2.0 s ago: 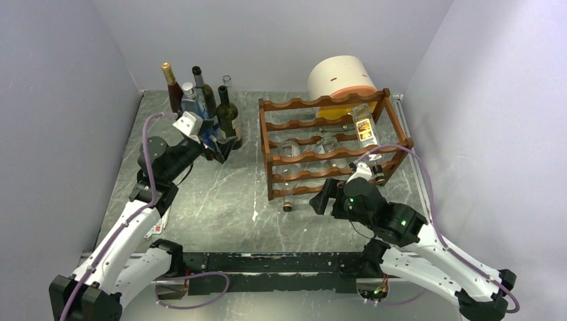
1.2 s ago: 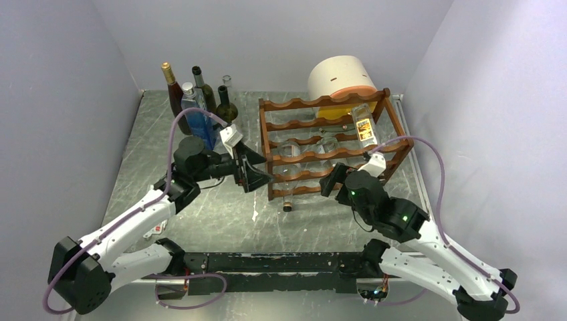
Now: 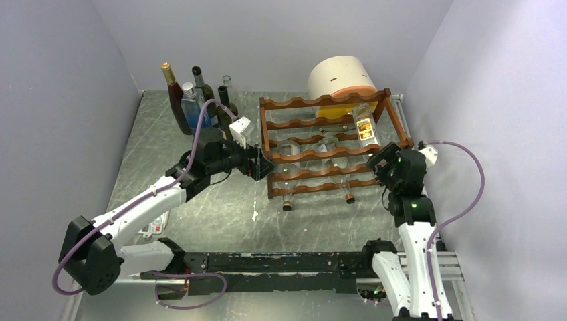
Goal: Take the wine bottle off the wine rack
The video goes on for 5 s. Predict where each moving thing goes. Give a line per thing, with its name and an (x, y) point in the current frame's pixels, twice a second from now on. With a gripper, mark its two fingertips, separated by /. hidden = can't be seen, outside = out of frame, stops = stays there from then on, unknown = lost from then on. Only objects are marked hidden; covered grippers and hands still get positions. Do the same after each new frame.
clear square bottle with gold label: (368, 137) (368, 137) (368, 137) (368, 137) (368, 136) (367, 135) (368, 137) (371, 148) (374, 155) (373, 162) (366, 163)
robot's left gripper: (260, 153)/(276, 166) (259, 152)/(275, 165) (259, 152)/(275, 165) (259, 152)/(275, 165) (259, 152)/(275, 165) (259, 152)/(275, 165) (259, 153)/(275, 166) (260, 154)/(275, 166) (260, 155)/(276, 167) (259, 155)/(275, 166) (241, 142)/(259, 155)
robot's right gripper: (373, 156)/(392, 173) (375, 157)/(392, 174) (367, 163)/(380, 176) (367, 162)/(376, 171) (369, 164)/(373, 170) (372, 165)/(375, 168) (369, 169)/(372, 172) (374, 169)/(377, 174) (376, 171)/(380, 177) (375, 181)/(380, 187) (368, 184)/(374, 188)

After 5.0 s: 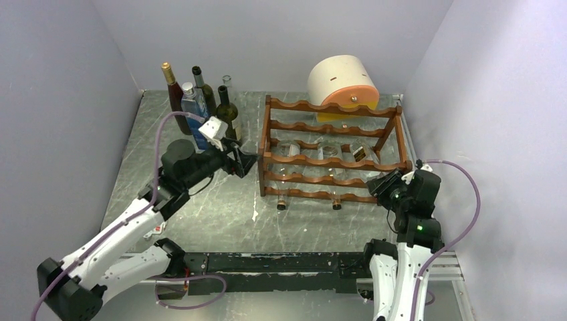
clear square bottle with gold label: (366, 163) (365, 164) (365, 171) (370, 186) (376, 192) (378, 202) (362, 233) (351, 246) (345, 236) (345, 224) (348, 220)
robot's left gripper: (242, 143)/(260, 155) (291, 174)/(304, 194) (338, 177)/(346, 188) (348, 178)/(356, 188) (351, 169)/(359, 179) (352, 167)/(360, 177) (353, 165)/(361, 175) (350, 167)/(362, 185) (338, 178)/(348, 203) (342, 207)/(357, 234) (347, 207)/(362, 227)
robot's right gripper: (368, 183)/(374, 188) (368, 184)/(373, 189) (367, 192)/(373, 197) (369, 205)/(376, 210) (376, 216)/(383, 220) (381, 223)/(389, 227) (384, 228)/(392, 233) (377, 229)/(385, 233) (370, 212)/(378, 215) (364, 206)/(371, 208) (364, 205)/(372, 207)

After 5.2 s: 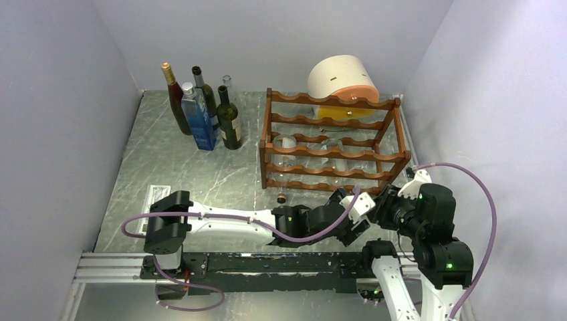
clear square bottle with gold label: (349, 219) hidden hidden (228, 200) hidden hidden (179, 132) stops
robot's left gripper: (348, 206)/(362, 226) (317, 205)/(331, 223) (277, 197)/(293, 213) (228, 182)/(247, 192) (175, 151)/(196, 149) (156, 122)/(176, 117) (162, 123)/(181, 120) (165, 124)/(183, 121) (151, 112)/(178, 107) (145, 114)/(174, 109) (166, 122)/(194, 129)
robot's right gripper: (364, 205)/(372, 207) (351, 195)/(375, 199) (363, 173)/(391, 175) (366, 172)/(395, 175) (370, 177)/(401, 179) (372, 178)/(404, 178) (371, 176)/(403, 176) (367, 175)/(398, 175) (363, 174)/(392, 175) (358, 173)/(387, 173) (357, 154)/(385, 154)

